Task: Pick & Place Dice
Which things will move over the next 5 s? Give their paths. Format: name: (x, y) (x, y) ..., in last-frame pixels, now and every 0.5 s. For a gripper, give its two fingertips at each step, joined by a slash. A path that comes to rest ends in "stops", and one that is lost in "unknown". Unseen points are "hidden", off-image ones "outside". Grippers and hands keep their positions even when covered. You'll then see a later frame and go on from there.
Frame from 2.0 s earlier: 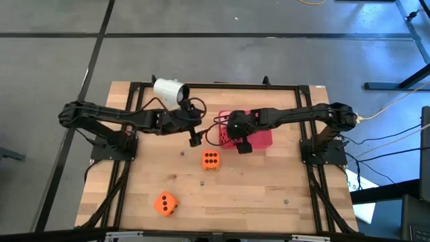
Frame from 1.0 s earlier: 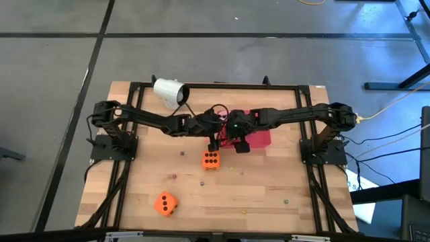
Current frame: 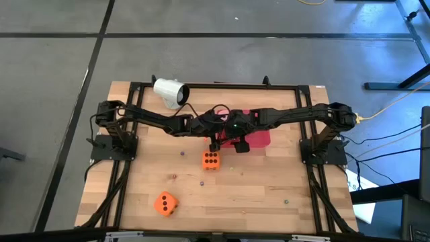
robot's left gripper: (225, 127)/(227, 141) (224, 126)/(226, 140) (223, 126)/(226, 140) (223, 127)/(226, 141) (222, 125)/(224, 139) (220, 124)/(223, 138) (213, 120)/(217, 134) (213, 122)/(215, 137) (221, 127)/(220, 143) stops
robot's right gripper: (231, 143)/(228, 127) (231, 144)/(228, 127) (231, 142)/(228, 125) (234, 141)/(232, 124) (234, 139)/(233, 128) (226, 133)/(226, 133) (225, 135)/(225, 135) (231, 124)/(232, 123) (230, 131)/(230, 130) (227, 131)/(227, 130) (230, 134)/(230, 133)

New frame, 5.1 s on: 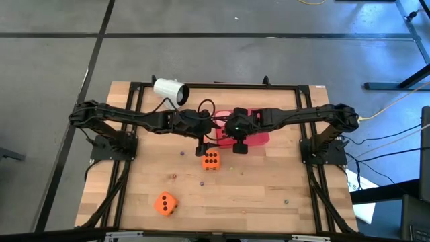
robot's left gripper: (221, 126)/(221, 142) (217, 122)/(219, 138) (207, 120)/(210, 135) (194, 125)/(197, 140) (181, 122)/(186, 138) (187, 122)/(191, 137) stops
robot's right gripper: (230, 134)/(230, 134) (233, 139)/(233, 139) (240, 140)/(240, 139) (244, 137)/(244, 136) (245, 140)/(245, 140) (239, 135)/(239, 134) (233, 144)/(234, 133) (231, 148)/(232, 131) (218, 158)/(218, 140) (210, 168)/(208, 150) (210, 168)/(208, 151)

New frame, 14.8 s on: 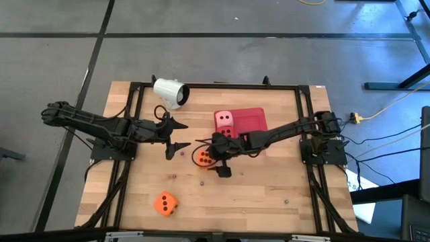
robot's right gripper: (209, 169)/(207, 152) (206, 163)/(208, 145) (203, 161)/(207, 143) (202, 162)/(206, 144) (201, 163)/(206, 145) (202, 164)/(208, 147) (205, 166)/(209, 149) (207, 168)/(212, 151) (210, 170)/(214, 153) stops

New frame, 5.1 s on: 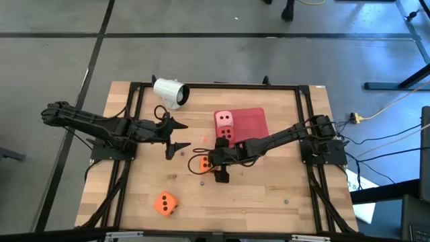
orange foam die: (208, 163) (211, 157) (233, 142) (249, 129) (242, 125) (239, 118) (237, 118) (234, 119) stops
robot's left gripper: (188, 127)/(191, 142) (188, 127)/(191, 142) (188, 127)/(191, 142) (188, 127)/(191, 142) (188, 122)/(192, 137) (190, 122)/(194, 138) (201, 114)/(206, 128) (215, 111)/(220, 125) (225, 109)/(230, 122) (231, 111)/(234, 125) (229, 110)/(232, 120)
robot's right gripper: (212, 171)/(213, 155) (213, 166)/(215, 149) (241, 142)/(245, 124) (253, 136)/(257, 120) (245, 132)/(245, 116) (241, 123)/(241, 108) (241, 124)/(239, 110) (238, 124)/(236, 110) stops

